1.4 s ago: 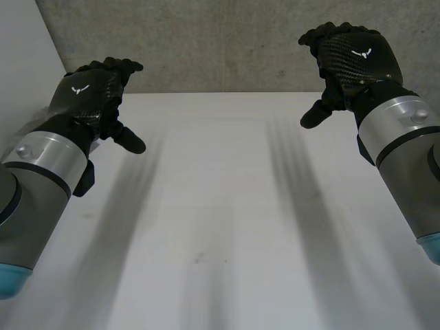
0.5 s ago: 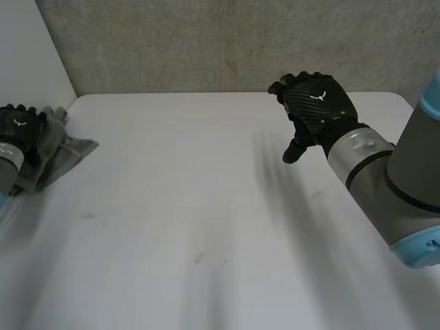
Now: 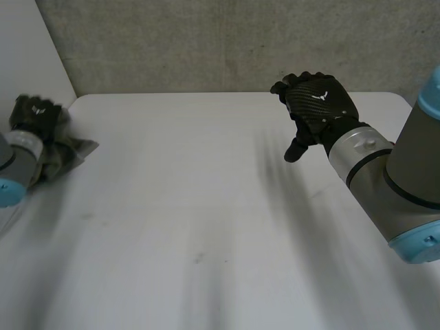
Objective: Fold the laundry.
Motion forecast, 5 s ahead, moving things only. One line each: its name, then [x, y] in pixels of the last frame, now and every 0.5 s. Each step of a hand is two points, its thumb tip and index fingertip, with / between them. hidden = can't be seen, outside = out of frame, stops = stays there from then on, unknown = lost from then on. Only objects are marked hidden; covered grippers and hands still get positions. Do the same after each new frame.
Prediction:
grey towel: [49, 149] [52, 152] [55, 156] [58, 159] [56, 158] [55, 157] stops
dark navy shorts: hidden hidden hidden hidden hidden [57, 149] [57, 149] [76, 155] [173, 182] [250, 204] [249, 203]
left robot hand: [56, 134]/[60, 114] [80, 120]/[78, 76] [104, 106]/[96, 38] [127, 92]/[113, 0] [123, 107]/[115, 18] [125, 123]/[125, 38] [105, 120]/[109, 51] [58, 123]/[64, 87] [147, 160]/[160, 110] [197, 187]/[214, 124] [168, 232]/[184, 172]
right robot hand: [288, 159]/[272, 90] [310, 137]/[300, 62] [331, 115]/[327, 34] [353, 93]/[355, 6] [342, 104]/[340, 19] [333, 113]/[327, 30] [330, 129]/[319, 50] [326, 183]/[301, 119] [334, 176]/[313, 111] [340, 176]/[318, 112] [332, 219]/[297, 151]

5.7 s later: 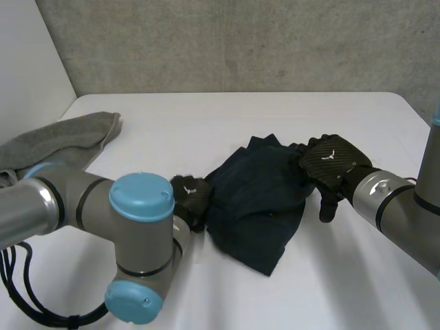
dark navy shorts: [254, 198] [183, 146] [256, 187] [256, 186] [256, 186] [256, 187] [256, 187] [256, 185] [262, 182] [271, 179] [275, 157]
left robot hand: [201, 227]/[210, 199] [142, 81]/[146, 60] [269, 184]/[310, 126] [184, 181]/[200, 112] [161, 205]/[175, 140] [150, 203]/[161, 139] [133, 199]/[138, 137] [131, 203]/[135, 143] [152, 201]/[158, 153] [185, 195]/[193, 167] [186, 156]/[195, 133]
right robot hand: [325, 219]/[294, 153] [325, 204]/[298, 144] [352, 177]/[333, 115] [334, 199]/[314, 155] [344, 170]/[334, 148] [326, 161]/[316, 123] [238, 233]/[217, 176] [209, 243]/[188, 207] [237, 200]/[220, 178] [276, 155]/[258, 130] [316, 108]/[299, 83]

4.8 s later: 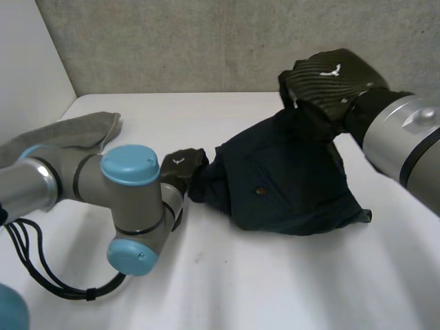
dark navy shorts: [278, 175] [270, 131] [249, 108] [229, 148] [223, 177] [223, 177] [223, 176] [212, 129] [218, 76] [206, 111] [217, 158]
left robot hand: [195, 190]/[204, 168] [173, 104]/[181, 80] [166, 91]/[172, 65] [161, 170]/[167, 142] [132, 219]/[144, 168] [143, 230]/[155, 191] [146, 211]/[155, 191] [101, 97]/[108, 68] [114, 14]/[119, 8] [136, 89]/[142, 71] [141, 157]/[150, 134]
right robot hand: [306, 131]/[287, 105] [331, 74]/[319, 50] [326, 76]/[314, 53] [316, 169]/[299, 141] [325, 217]/[304, 184] [327, 217]/[304, 183] [328, 209]/[307, 179] [363, 90]/[345, 66] [349, 12]/[338, 8] [305, 88]/[292, 71] [328, 192]/[307, 153]

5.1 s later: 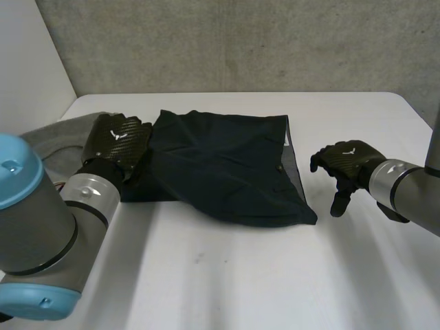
dark navy shorts: [220, 166] [214, 165] [211, 164] [234, 196] [241, 202] [234, 187] [227, 172] [237, 205] [240, 190] [242, 186] [243, 185]
left robot hand: [141, 168]/[151, 146] [155, 148]/[164, 125] [145, 139]/[155, 117] [142, 210]/[152, 188] [150, 210]/[160, 187] [145, 210]/[155, 187] [140, 210]/[150, 187] [152, 205]/[162, 183] [163, 157]/[170, 140] [171, 151]/[180, 120] [175, 154]/[186, 120]
right robot hand: [335, 213]/[313, 168] [302, 225]/[289, 177] [309, 193]/[300, 168] [336, 201]/[319, 181] [326, 214]/[311, 195] [319, 212]/[304, 192] [313, 210]/[297, 189] [309, 219]/[293, 199] [294, 175]/[283, 158] [296, 158]/[285, 134] [308, 166]/[296, 131]

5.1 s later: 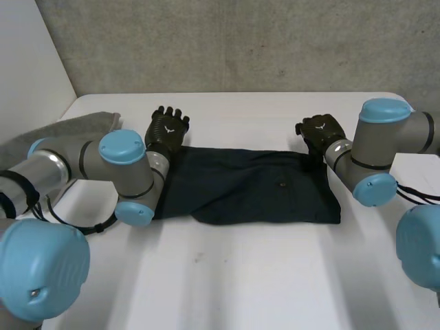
dark navy shorts: [243, 185] [241, 183] [241, 183] [241, 182] [282, 194] [254, 199] [236, 202] stops
left robot hand: [176, 155]/[187, 120] [169, 140]/[179, 96] [159, 164]/[169, 109] [162, 186]/[172, 130] [157, 190]/[166, 125] [155, 165]/[159, 95] [177, 173]/[181, 105] [210, 218]/[216, 162] [201, 224]/[205, 169] [185, 199]/[192, 130] [184, 196]/[200, 125]
right robot hand: [311, 167]/[298, 131] [316, 148]/[308, 104] [335, 214]/[326, 167] [335, 204]/[328, 182] [379, 167]/[365, 144] [297, 174]/[269, 141] [254, 186]/[224, 143] [265, 207]/[247, 160] [280, 221]/[267, 175] [310, 223]/[303, 171] [293, 232]/[288, 179]

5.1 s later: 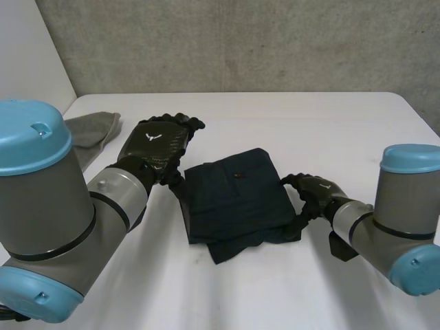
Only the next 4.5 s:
dark navy shorts: [239, 203] [235, 200] [290, 167] [395, 142] stops
left robot hand: [184, 197]/[202, 126] [186, 202]/[202, 131] [187, 208]/[200, 137] [188, 212]/[201, 143] [187, 212]/[199, 143] [160, 186]/[166, 115] [81, 167]/[81, 110] [46, 166]/[47, 132] [73, 127]/[77, 95] [46, 155]/[53, 119]
right robot hand: [287, 234]/[282, 181] [280, 211]/[274, 181] [332, 161]/[325, 139] [437, 162]/[434, 136] [433, 172]/[434, 129] [439, 91]/[435, 33] [296, 199]/[273, 140] [259, 243]/[230, 184] [266, 233]/[240, 172] [275, 225]/[251, 163]

